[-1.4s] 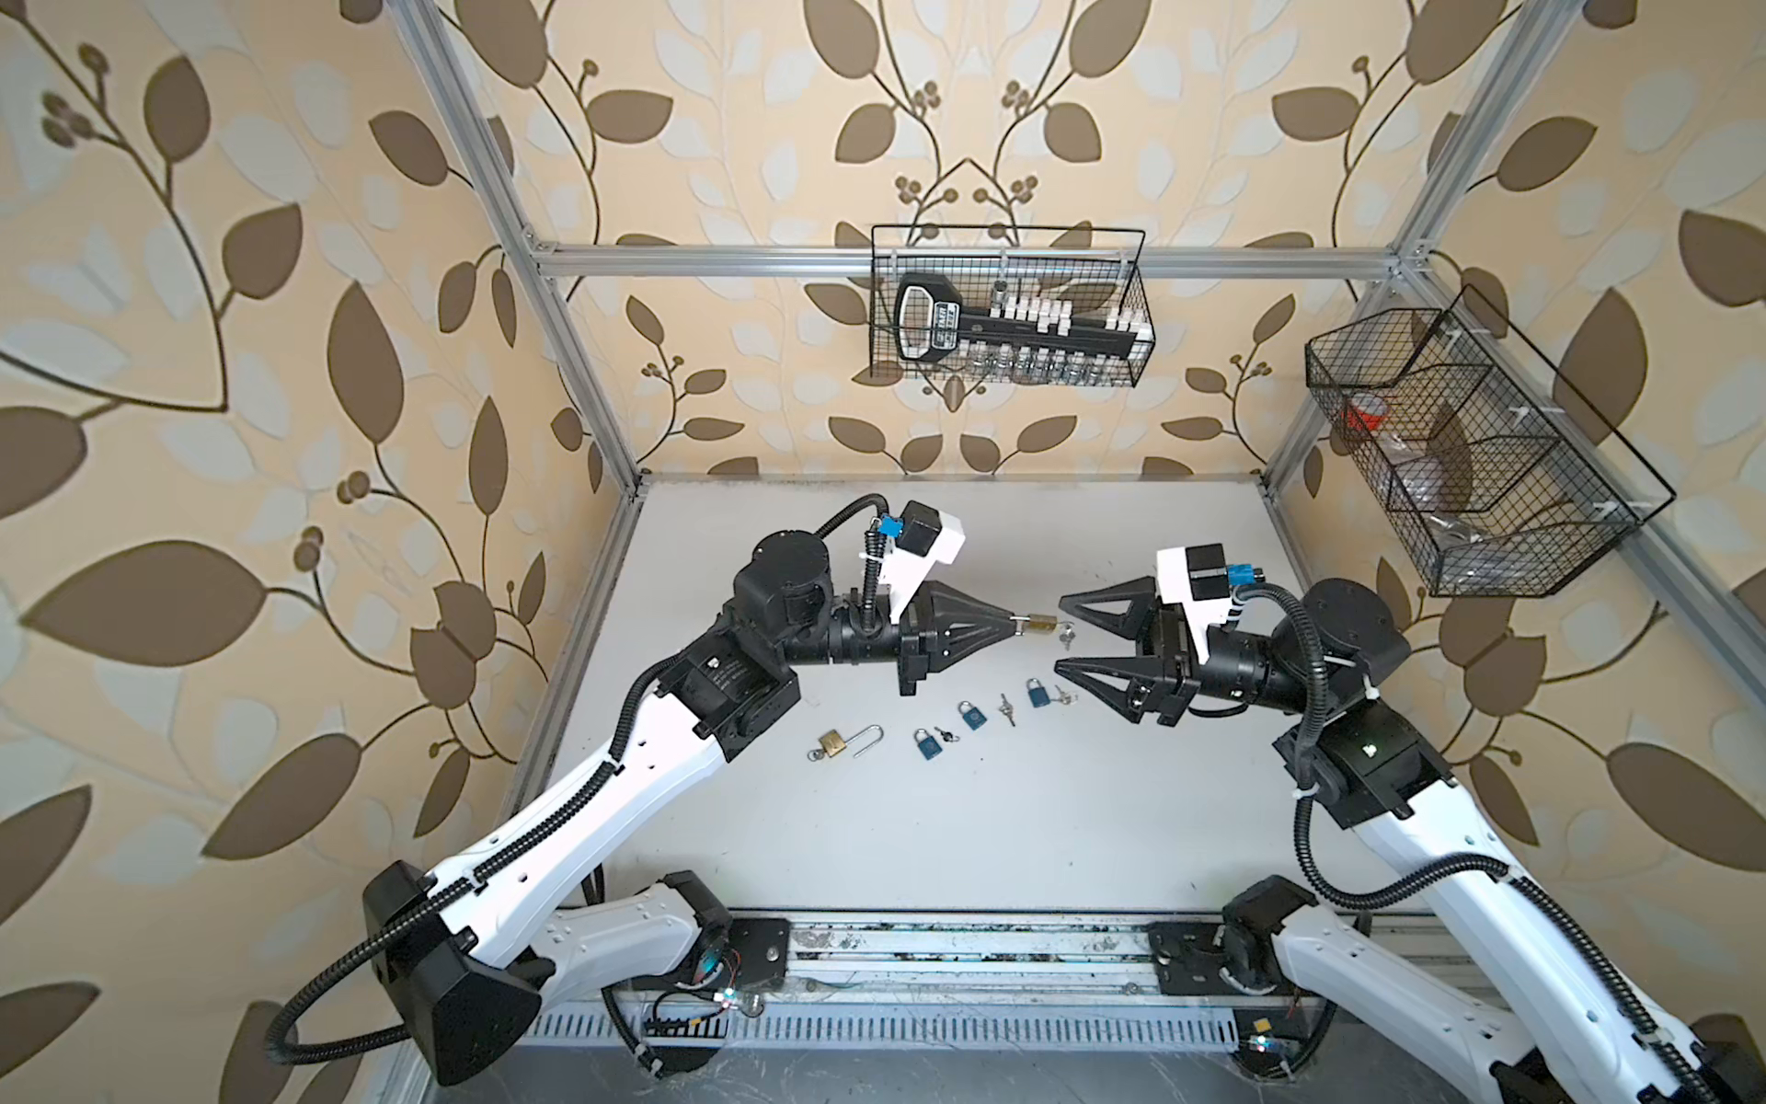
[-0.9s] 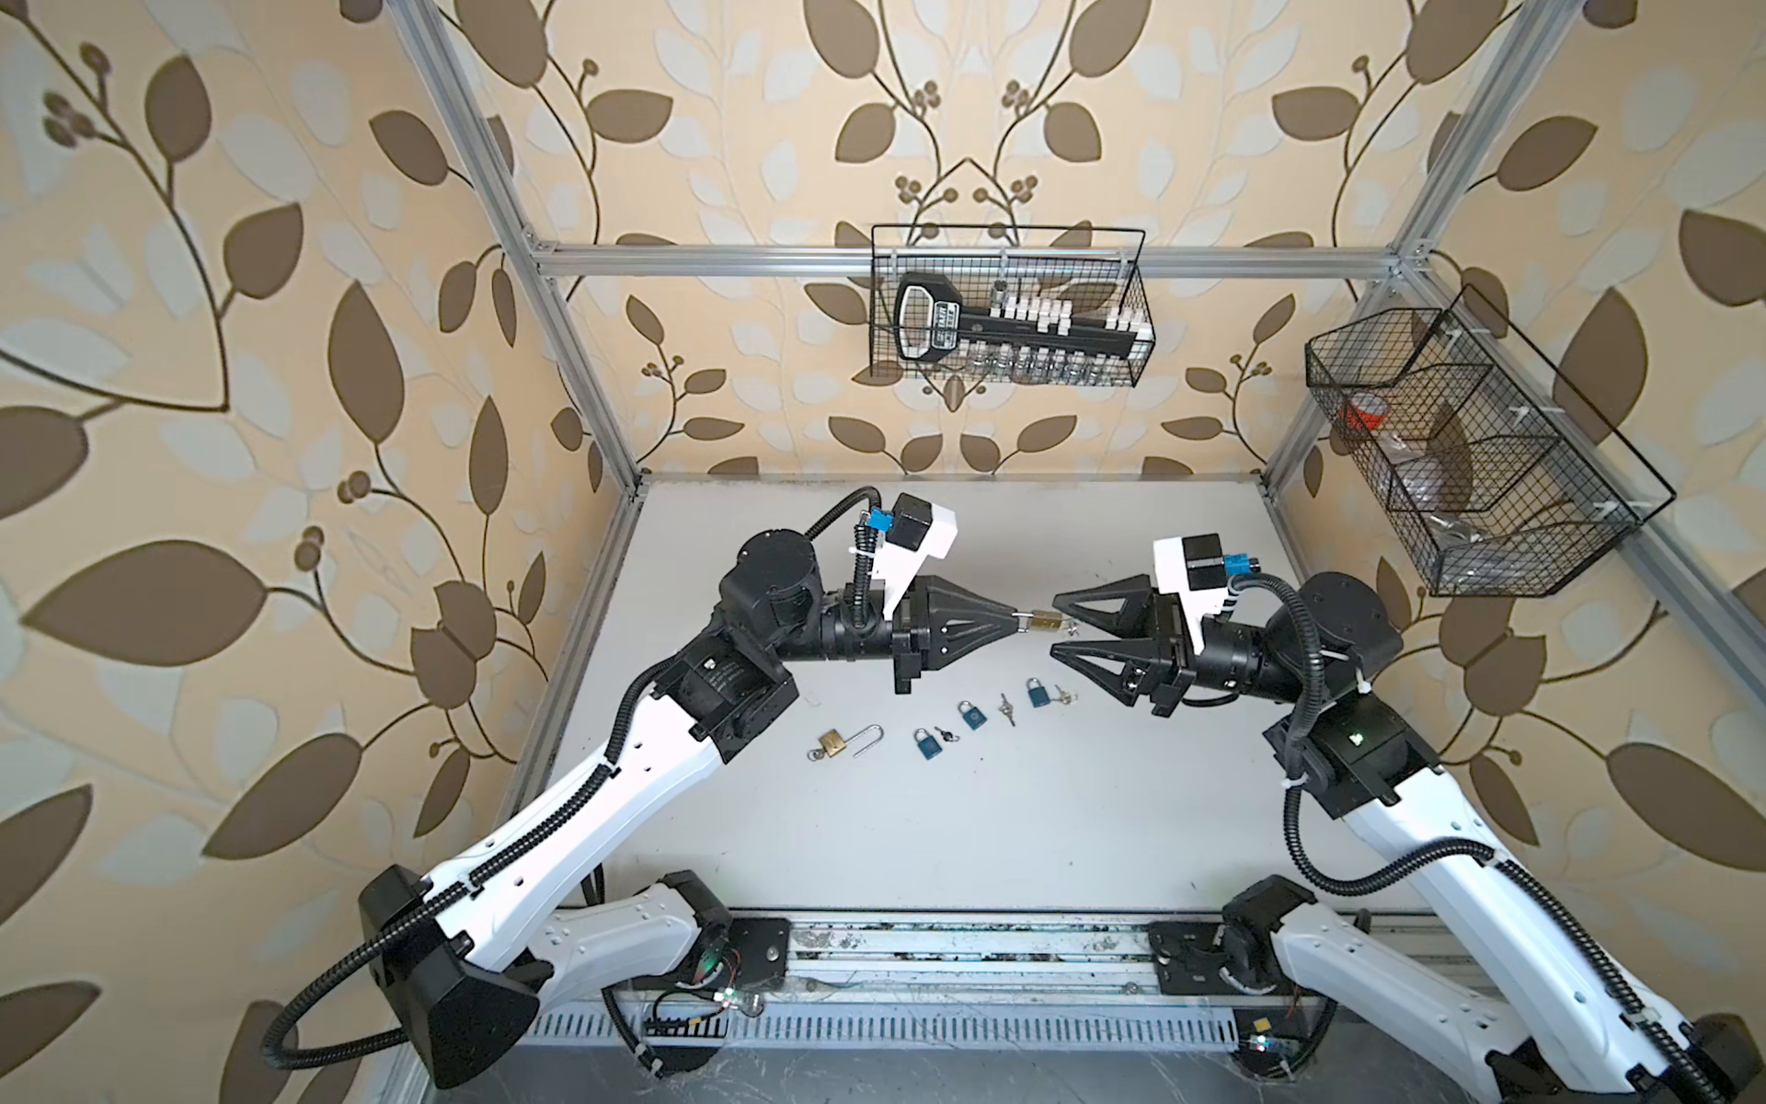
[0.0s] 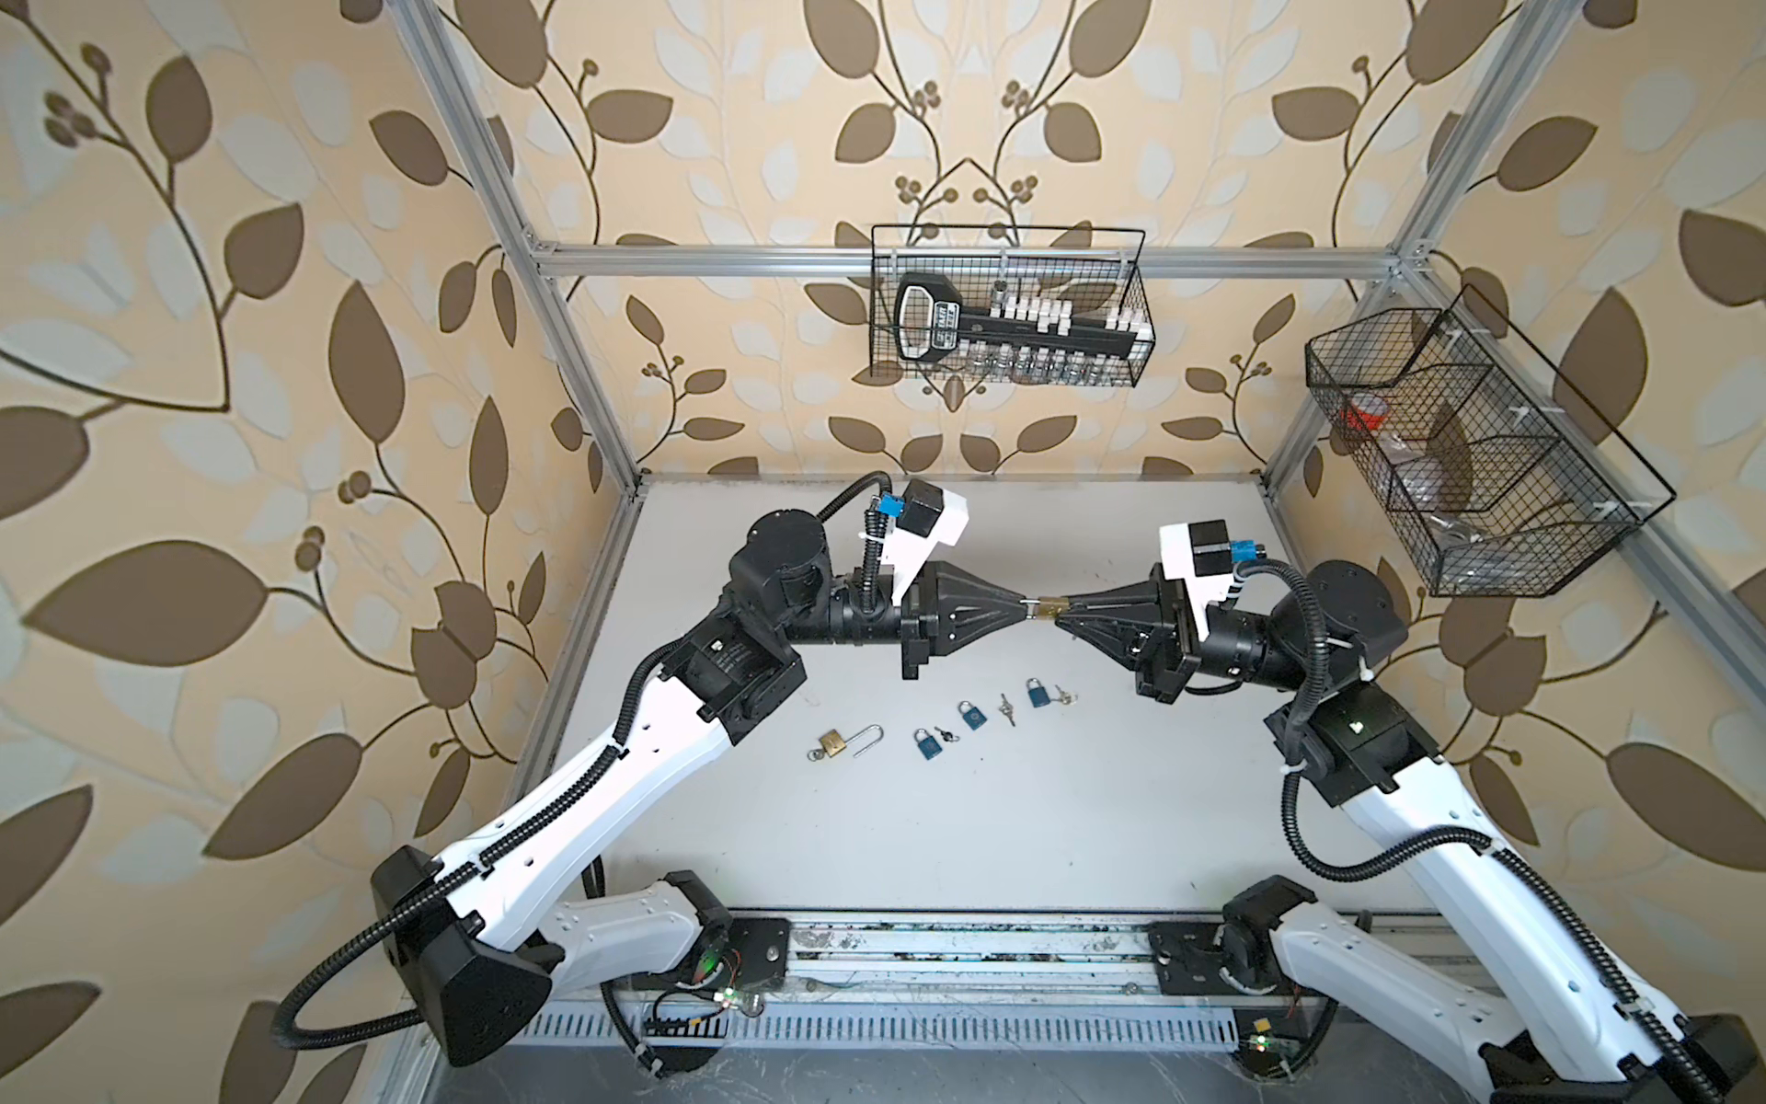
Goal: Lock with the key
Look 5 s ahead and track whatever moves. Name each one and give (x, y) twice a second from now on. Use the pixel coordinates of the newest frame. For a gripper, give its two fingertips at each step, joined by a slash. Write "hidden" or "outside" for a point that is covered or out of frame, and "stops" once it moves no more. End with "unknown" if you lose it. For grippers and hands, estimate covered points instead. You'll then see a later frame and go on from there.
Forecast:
small brass padlock: (1046, 607) (1049, 617) (1052, 626) (1053, 630) (1051, 624) (1046, 624) (1032, 643) (1030, 653) (1031, 660) (1028, 665) (1024, 674)
small brass padlock's keys: (1073, 618) (1078, 629) (1082, 639) (1083, 645) (1079, 643) (1073, 649) (1068, 660) (1064, 668) (1062, 674) stops
robot's left gripper: (1032, 613)/(1032, 615) (1053, 598)/(1054, 601) (1038, 613)/(1038, 616) (1037, 623)/(1038, 625) (1033, 620)/(1034, 622) (1023, 611)/(1029, 636) (988, 626)/(995, 669) (1001, 651)/(1004, 679) (1009, 663)/(1010, 671) (1011, 662)/(1011, 665) (1020, 684)/(1020, 686)
robot's right gripper: (1054, 612)/(1055, 609) (1063, 605)/(1063, 601) (1057, 633)/(1060, 601) (1054, 646)/(1056, 597) (1053, 638)/(1054, 611) (1053, 625)/(1053, 619) (1047, 640)/(1047, 634) (1043, 656)/(1042, 651) (1040, 660)/(1039, 654) (1039, 659)/(1038, 654) (1026, 667)/(1025, 662)

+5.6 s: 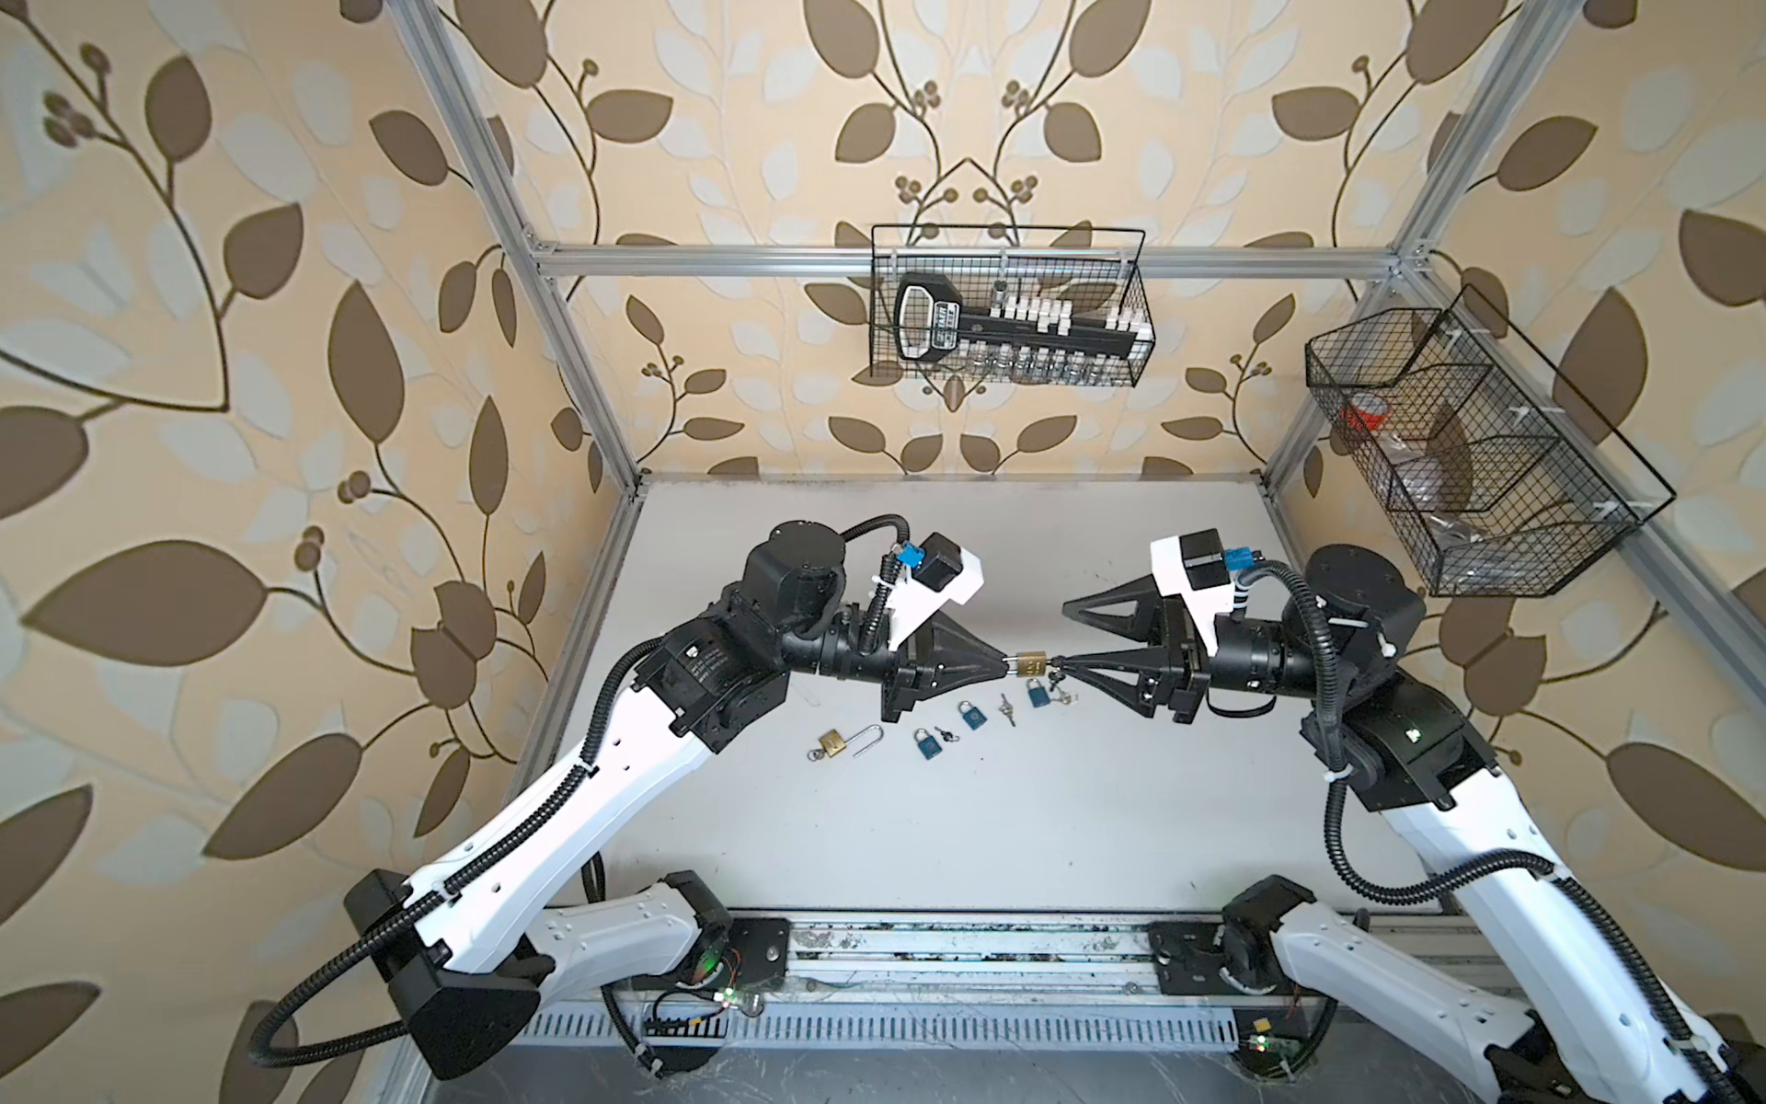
small brass padlock: (1024, 662) (1022, 662) (1021, 661) (1009, 643) (988, 615) (994, 609) (1021, 598) (1020, 601) (1015, 610) (1027, 599) (1049, 621)
small brass padlock's keys: (1054, 673) (1052, 673) (1053, 672) (1072, 661) (1100, 644) (1137, 636) (1148, 648) (1139, 675) stops
robot's left gripper: (1006, 666)/(1006, 668) (1004, 666)/(1004, 668) (1004, 664)/(1004, 667) (979, 639)/(980, 641) (960, 621)/(961, 623) (981, 600)/(982, 601) (1018, 589)/(1019, 590) (1004, 622)/(1005, 623) (1006, 611)/(1008, 612) (1016, 600)/(1016, 601) (1036, 620)/(1036, 622)
robot's right gripper: (1062, 660)/(1064, 611) (1056, 664)/(1056, 630) (1055, 655)/(1055, 651) (1073, 643)/(1073, 641) (1093, 620)/(1094, 619) (1154, 626)/(1155, 626) (1151, 639)/(1152, 639) (1149, 669)/(1150, 669) (1135, 668)/(1141, 671) (1121, 602)/(1146, 604) (1061, 641)/(1072, 609)

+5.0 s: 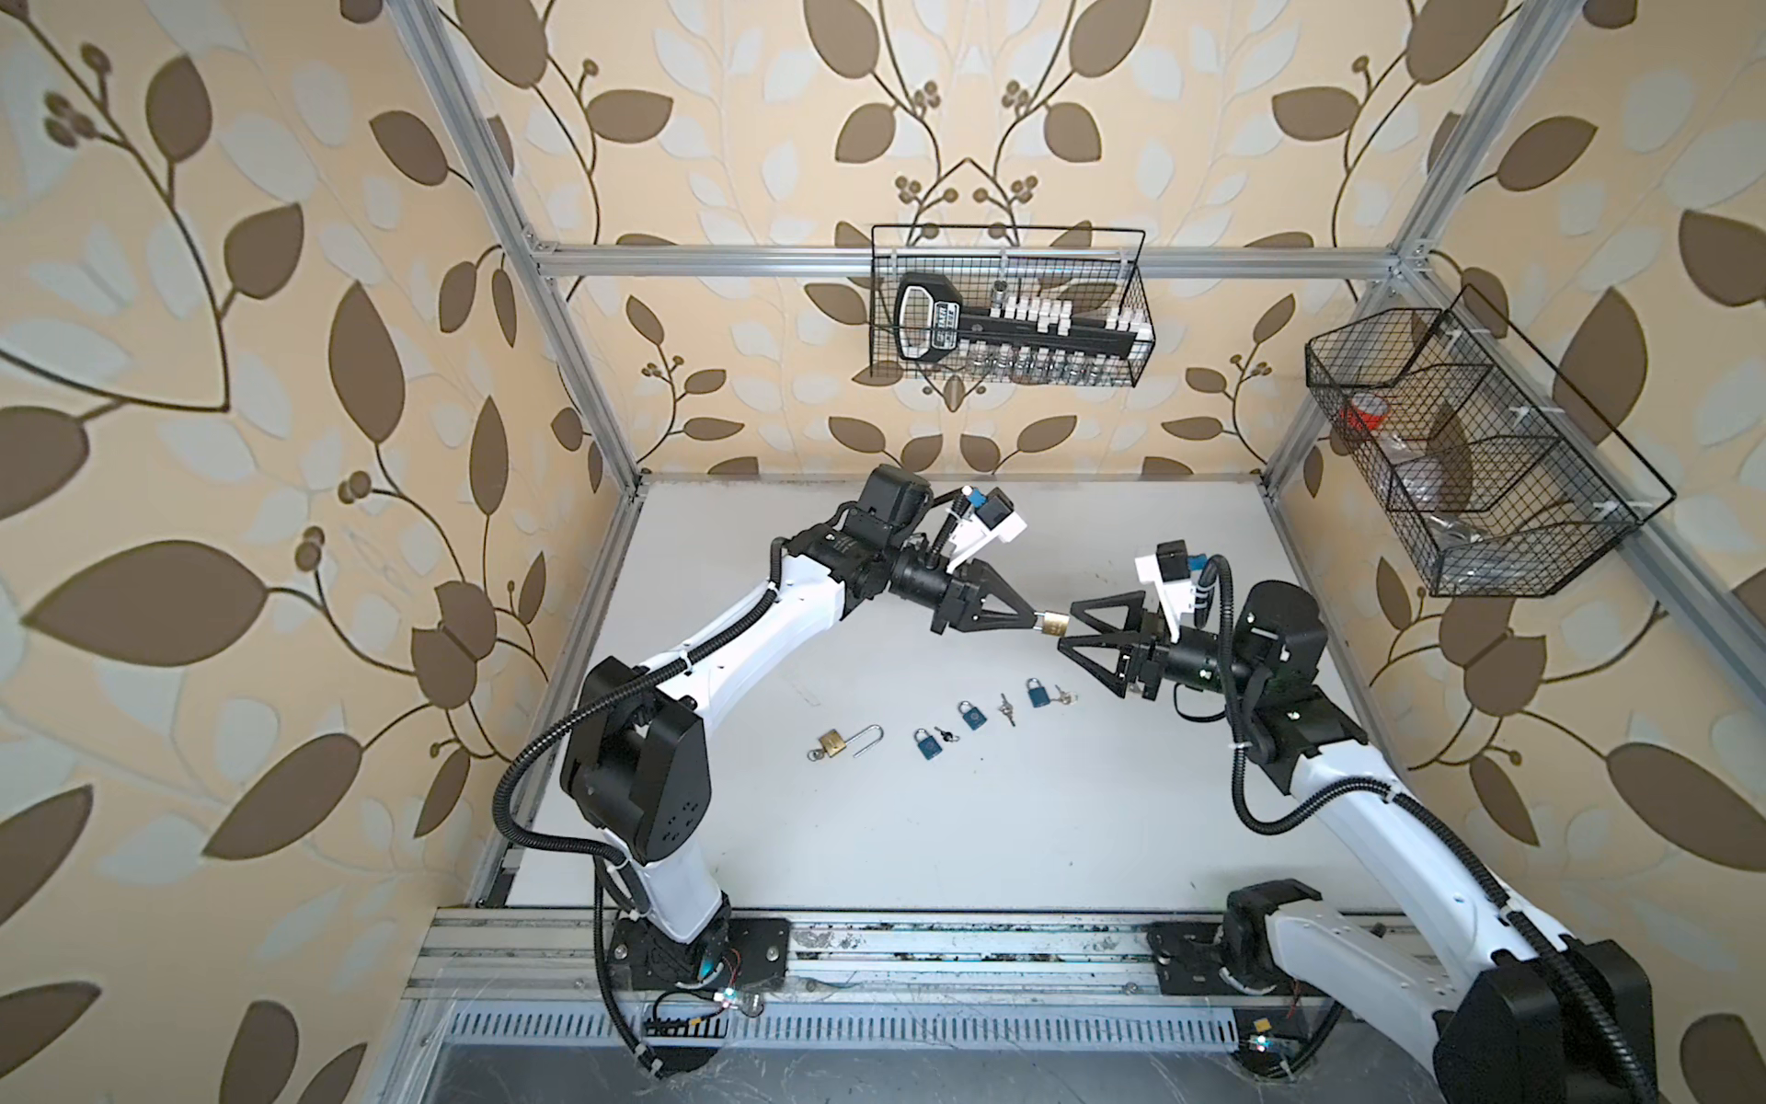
small brass padlock: (1049, 621) (1066, 642) (1084, 662) (1101, 682) (1095, 677) (1088, 673) (1087, 673) hidden hidden hidden hidden
robot's left gripper: (1036, 620)/(1036, 622) (1042, 633)/(1042, 634) (1009, 587)/(1033, 621) (953, 551)/(1006, 589) (950, 549)/(1004, 587) (950, 550)/(1004, 587) (896, 535)/(955, 550) (816, 515)/(874, 505) (791, 510)/(844, 492) stops
robot's right gripper: (1061, 641)/(1072, 609) (1058, 641)/(1060, 629) (1083, 628)/(1086, 627) (1106, 688)/(1109, 690) (1104, 673)/(1106, 676) (1105, 670)/(1115, 683) (1035, 628)/(1081, 626) (913, 701)/(931, 653) (842, 766)/(833, 721) stops

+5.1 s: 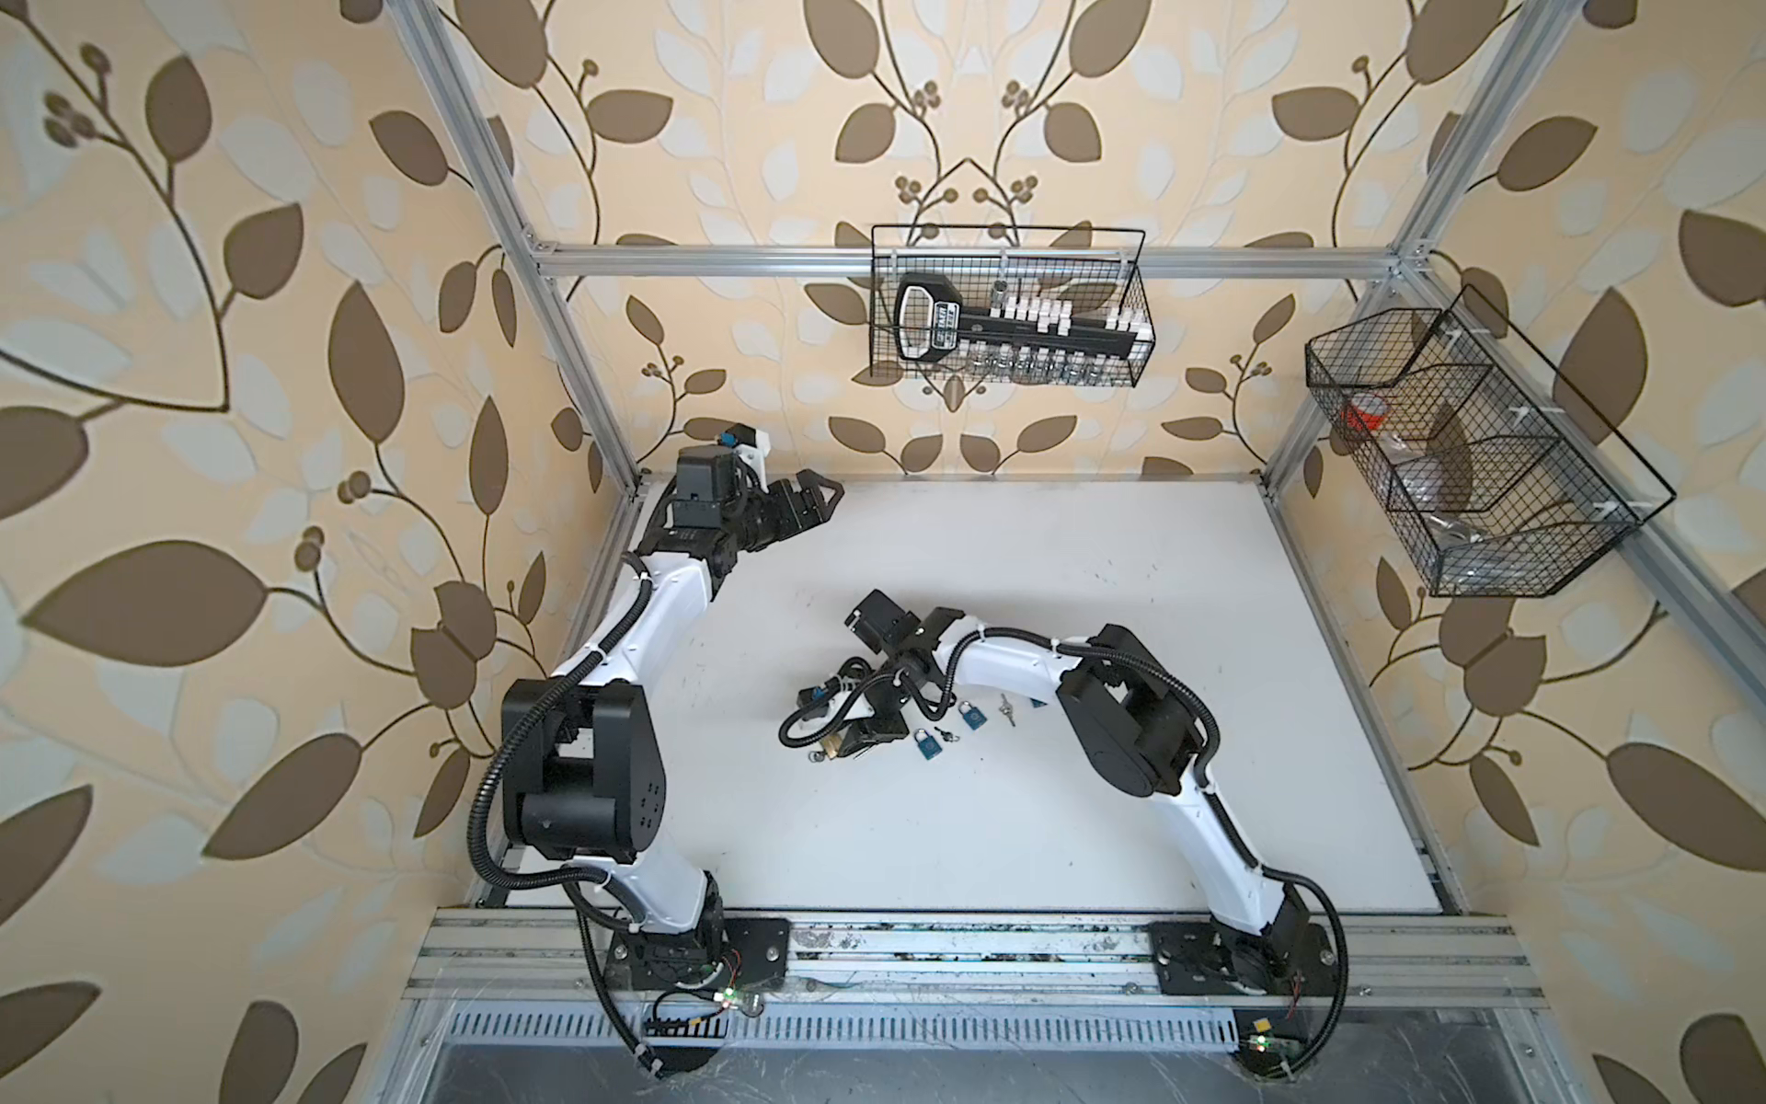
long-shackle brass padlock: (847, 740) (859, 687) (940, 639) (1010, 633) (1062, 624) (1060, 624) (1056, 622) (1053, 618) (1040, 609) (1004, 581) (986, 586)
long-shackle padlock's keys: (817, 753) (831, 694) (908, 635) (980, 624) (1035, 607) (1030, 609) hidden hidden hidden (941, 569) (936, 582)
robot's left gripper: (793, 510)/(839, 489) (789, 506)/(835, 484) (848, 491)/(891, 480) (970, 525)/(999, 540) (1020, 574)/(1039, 602) (1036, 594)/(1048, 615) (1042, 606)/(1050, 620) (1046, 613)/(1050, 620) (1041, 605)/(1044, 608) (1001, 556)/(1004, 559) (964, 588)/(967, 593)
robot's right gripper: (841, 752)/(834, 731) (848, 719)/(845, 701) (925, 664)/(930, 642) (1031, 634)/(1042, 614) (1052, 625)/(1064, 606) (1048, 628)/(1060, 609) (1042, 629)/(1053, 610) (1040, 626)/(1052, 606) (1025, 644)/(1066, 579) (1036, 620)/(1090, 560) (1033, 626)/(1041, 559)

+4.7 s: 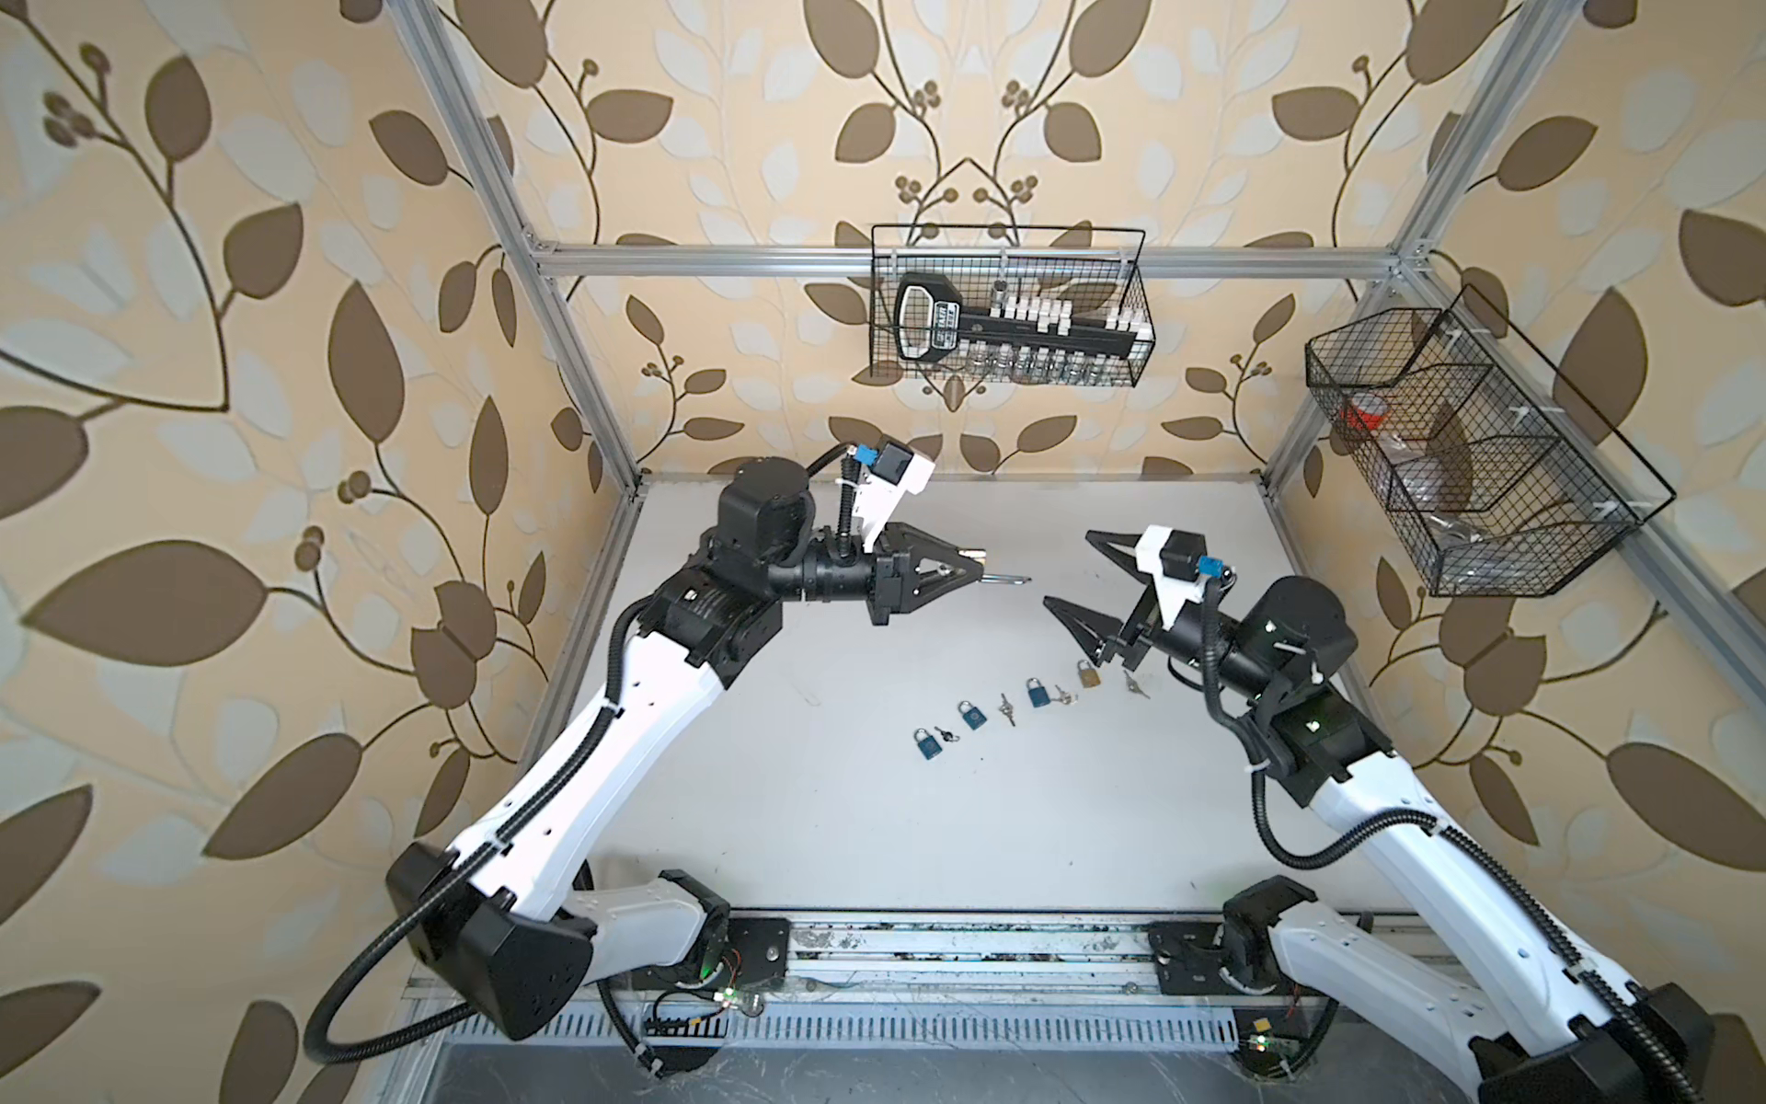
long-shackle brass padlock: (988, 569) (985, 602) (991, 602) (994, 602) (995, 606) (997, 611) (1002, 604) (999, 603) (992, 601) stops
long-shackle padlock's keys: (941, 569) (933, 593) (938, 593) (948, 592) (953, 598) (953, 607) hidden hidden hidden hidden hidden
robot's left gripper: (976, 564)/(979, 569) (969, 594)/(971, 599) (974, 592)/(975, 596) (959, 570)/(976, 598) (951, 564)/(971, 601) (972, 584)/(979, 609) (975, 592)/(977, 602) (968, 596)/(969, 603) (969, 600)/(971, 607) stops
robot's right gripper: (1047, 598)/(1085, 538) (1016, 651)/(1016, 596) (1015, 624)/(1015, 609) (1022, 605)/(1023, 603) (1022, 614)/(1022, 612) (1025, 617)/(1025, 615) (1031, 612)/(1032, 611) (1025, 609)/(1025, 608) stops

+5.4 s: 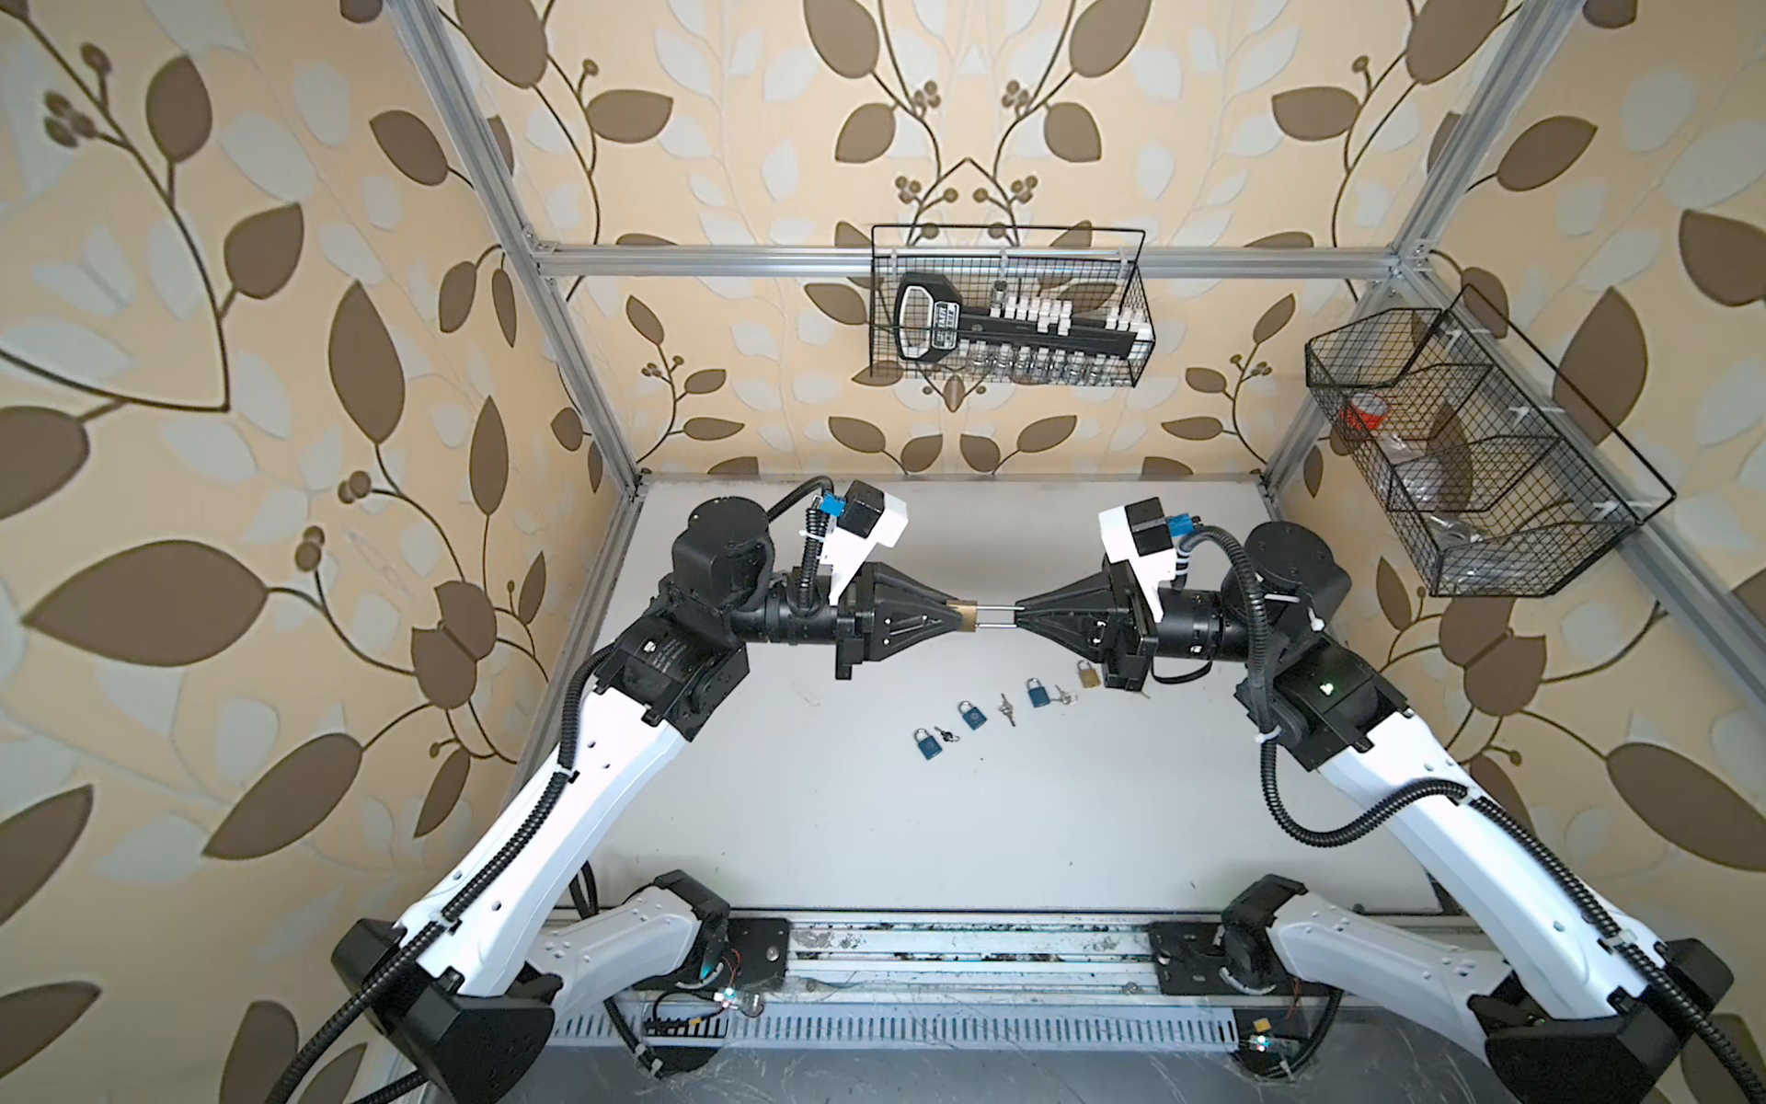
long-shackle brass padlock: (988, 615) (999, 610) (993, 607) (1001, 604) (1019, 614) (1028, 625) (1031, 638) stops
robot's left gripper: (965, 613)/(966, 620) (975, 608)/(976, 615) (973, 610)/(975, 616) (986, 608)/(988, 615) (986, 601)/(996, 627) (953, 601)/(972, 638) (972, 630)/(981, 666) (982, 641)/(986, 667) (992, 649)/(993, 659) (995, 656)/(995, 659) (988, 669)/(988, 671)
robot's right gripper: (1014, 615)/(1014, 614) (1027, 606)/(1027, 605) (1016, 608)/(1016, 606) (1023, 597)/(1024, 596) (1022, 610)/(1022, 609) (1051, 606)/(1051, 605) (1052, 629)/(1052, 628) (1055, 631)/(1055, 629) (1055, 632)/(1055, 630) (1054, 630)/(1054, 628) (1082, 630)/(1082, 629)

